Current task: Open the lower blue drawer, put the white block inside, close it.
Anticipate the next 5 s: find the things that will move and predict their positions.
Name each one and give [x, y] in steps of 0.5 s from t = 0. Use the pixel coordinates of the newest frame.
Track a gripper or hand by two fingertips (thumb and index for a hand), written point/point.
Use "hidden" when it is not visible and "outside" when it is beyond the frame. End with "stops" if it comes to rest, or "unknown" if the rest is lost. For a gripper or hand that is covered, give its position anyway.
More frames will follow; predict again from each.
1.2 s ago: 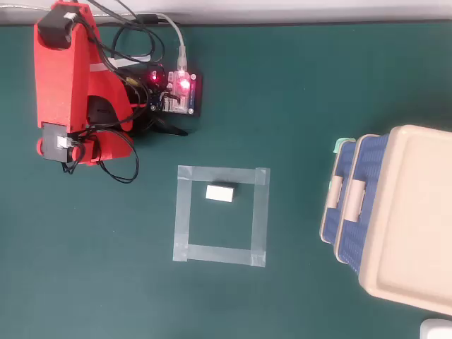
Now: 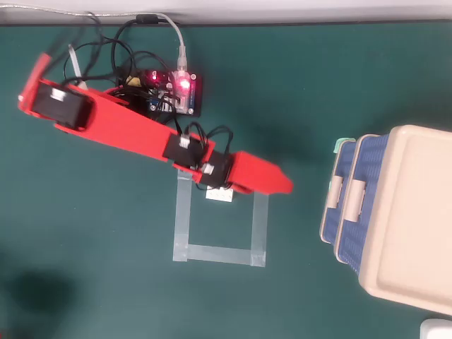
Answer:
white block: [220, 193] [220, 193] [220, 193] [220, 193] [220, 193] [220, 193] [220, 193] [220, 193] [220, 193] [221, 196] [265, 202]
blue drawer with beige handle: [376, 201] [376, 201] [376, 201] [373, 200] [353, 196] [326, 191] stops
human hand: outside outside [6, 338]/[26, 319] [23, 338]/[43, 335] outside outside outside outside outside outside outside
gripper: [272, 187]/[286, 186] [312, 200]/[319, 196] [339, 190]/[346, 186] [340, 184]/[342, 183] [294, 179]/[296, 179] [260, 175]/[268, 176] [211, 201]/[220, 182] [220, 210]/[226, 191] [219, 206]/[224, 188] [216, 191]/[219, 185] [229, 206]/[235, 202]

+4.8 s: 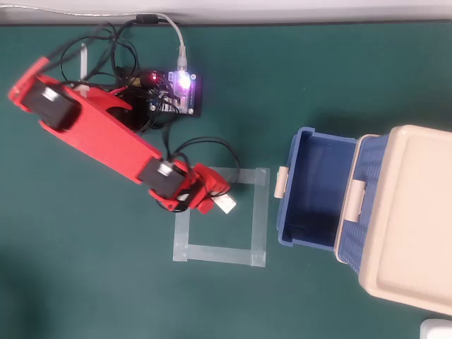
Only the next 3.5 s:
white block: [223, 201] [328, 203] [317, 199] [340, 176] hidden hidden hidden hidden
blue drawer with beige handle: [326, 191] [326, 191] [326, 191] [326, 191] [349, 195] [376, 201] stops
gripper: [218, 195]/[222, 190] [323, 190]/[331, 187] [319, 184]/[327, 182] [290, 178]/[312, 170] [256, 183]/[277, 182] [319, 187]/[341, 184] [148, 180]/[172, 185] [115, 145]/[134, 142]

